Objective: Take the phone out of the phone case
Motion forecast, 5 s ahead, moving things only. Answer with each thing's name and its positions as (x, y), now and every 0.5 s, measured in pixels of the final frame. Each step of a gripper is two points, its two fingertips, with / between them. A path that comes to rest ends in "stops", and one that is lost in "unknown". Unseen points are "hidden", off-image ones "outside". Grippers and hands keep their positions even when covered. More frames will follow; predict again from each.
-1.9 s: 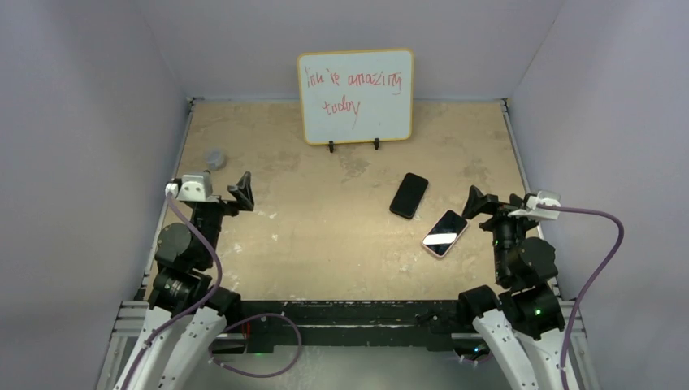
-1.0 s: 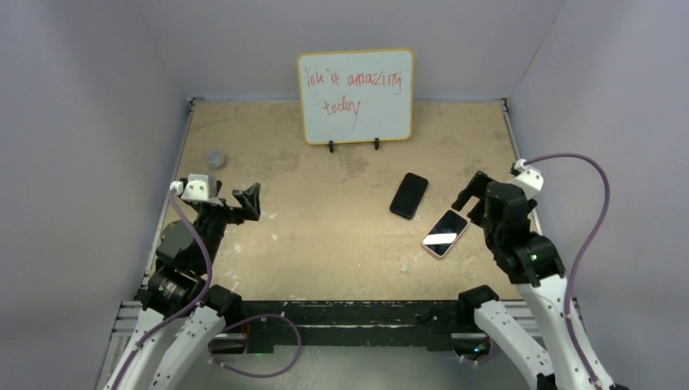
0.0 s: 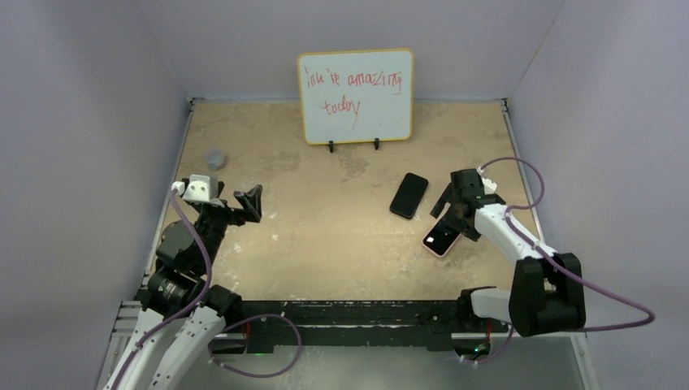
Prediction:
phone in pink case: (445, 234) (445, 234) (445, 234) (443, 240) (418, 240) (383, 231) (369, 225) (357, 219) (359, 217) (359, 217) (343, 208)
robot's left gripper: (224, 180)/(260, 184) (224, 180)/(261, 185) (225, 180)/(262, 185) (233, 181)/(268, 187) (272, 189)/(300, 196) (302, 203)/(323, 208) (327, 212)/(346, 219) (339, 216)/(356, 226) (352, 218)/(356, 221) (353, 218)/(356, 220) (335, 211)/(338, 211)
robot's right gripper: (439, 217)/(466, 233) (440, 219)/(467, 234) (437, 215)/(462, 230) (437, 223)/(459, 236) (411, 222)/(434, 228) (373, 217)/(395, 218) (358, 208)/(377, 209) (352, 209)/(371, 209) (356, 207)/(360, 207) (354, 207)/(368, 206) (358, 213)/(373, 213)

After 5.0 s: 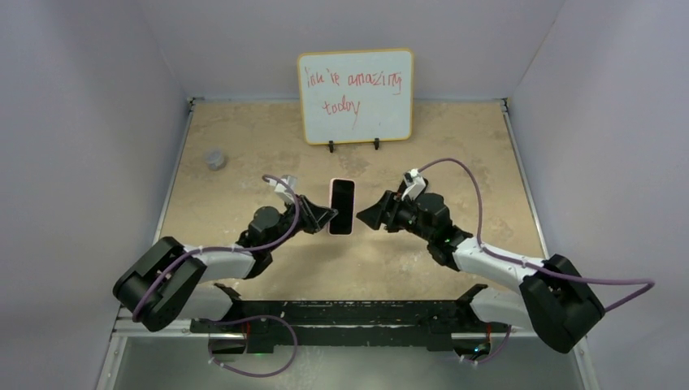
phone in pink case: (341, 207) (342, 199) (342, 196) (339, 203) (336, 205) (335, 203) (333, 201) stops
robot's left gripper: (334, 209)/(337, 210) (335, 201)/(336, 201) (334, 201)/(336, 201) (333, 202)/(336, 203) (337, 201)/(340, 200) (339, 199)/(340, 199) (339, 195)/(339, 195) (334, 192)/(334, 192) (335, 190)/(335, 190) (338, 189)/(338, 189) (340, 191)/(341, 191)
robot's right gripper: (357, 214)/(372, 214) (347, 209)/(352, 211) (345, 211)/(345, 211) (343, 217)/(343, 217) (340, 218)/(340, 218) (338, 218)/(338, 218) (341, 217)/(341, 216) (355, 224)/(360, 217) (349, 233)/(352, 227) stops

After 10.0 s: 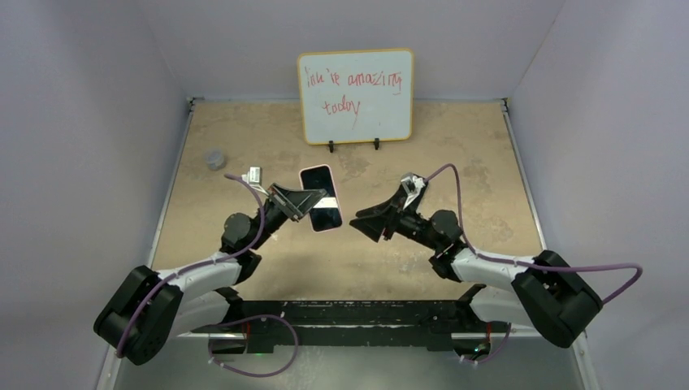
phone in pink case: (321, 198) (314, 196) (309, 196) (306, 197) (305, 197) (305, 197) (304, 197) (306, 200) (308, 202) (311, 203) (317, 203)
robot's left gripper: (324, 190)/(325, 189) (316, 185)/(316, 184) (309, 187)/(309, 186) (307, 188)/(307, 187) (306, 189)/(305, 188) (306, 189)/(306, 188) (306, 188)/(305, 188) (307, 191)/(307, 190) (311, 194)/(310, 193) (314, 194)/(313, 193) (320, 195)/(319, 195)
robot's right gripper: (350, 221)/(355, 213) (336, 226)/(340, 220) (316, 226)/(320, 220) (307, 227)/(311, 222) (305, 228)/(307, 224) (304, 231)/(305, 227) (305, 230)/(306, 228) (310, 232)/(311, 230) (322, 224)/(324, 222) (330, 235)/(336, 223) (339, 229)/(344, 216)

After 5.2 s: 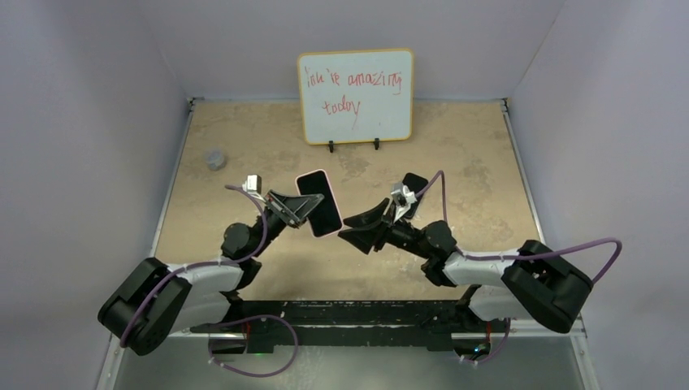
robot's left gripper: (323, 195)/(322, 194) (329, 194)/(328, 193) (332, 194)/(332, 193) (334, 193)/(334, 193) (336, 187)/(335, 187) (339, 190)/(339, 189) (335, 189)/(334, 189) (331, 188)/(330, 187) (331, 189)/(331, 188) (331, 188)/(331, 188) (325, 189)/(325, 190)
robot's right gripper: (339, 231)/(343, 220) (342, 232)/(344, 222) (343, 228)/(345, 220) (343, 230)/(343, 226) (340, 226)/(341, 221) (336, 224)/(336, 222) (348, 219)/(357, 208) (341, 210)/(349, 200) (331, 208)/(334, 203) (329, 213)/(329, 213) (330, 223)/(330, 223)

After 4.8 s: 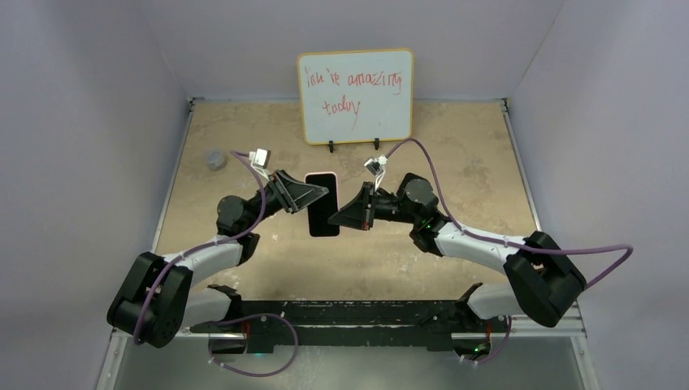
phone in pink case: (322, 205) (324, 207) (323, 204) (319, 201) (313, 193) (314, 192) (316, 187) (317, 186) stops
robot's left gripper: (328, 187)/(327, 188) (327, 197)/(327, 199) (327, 201)/(327, 202) (323, 197)/(323, 198) (316, 188)/(316, 188) (316, 187)/(316, 187) (320, 184)/(319, 184) (322, 184)/(322, 185) (325, 182)/(324, 182) (331, 185)/(331, 183) (330, 179)/(329, 179)
robot's right gripper: (328, 218)/(329, 218) (333, 219)/(333, 219) (331, 217)/(331, 217) (334, 211)/(337, 204) (338, 209)/(341, 202) (337, 212)/(337, 208) (337, 212)/(337, 212) (336, 215)/(336, 215) (334, 215)/(334, 214) (326, 217)/(326, 217) (335, 211)/(342, 201)

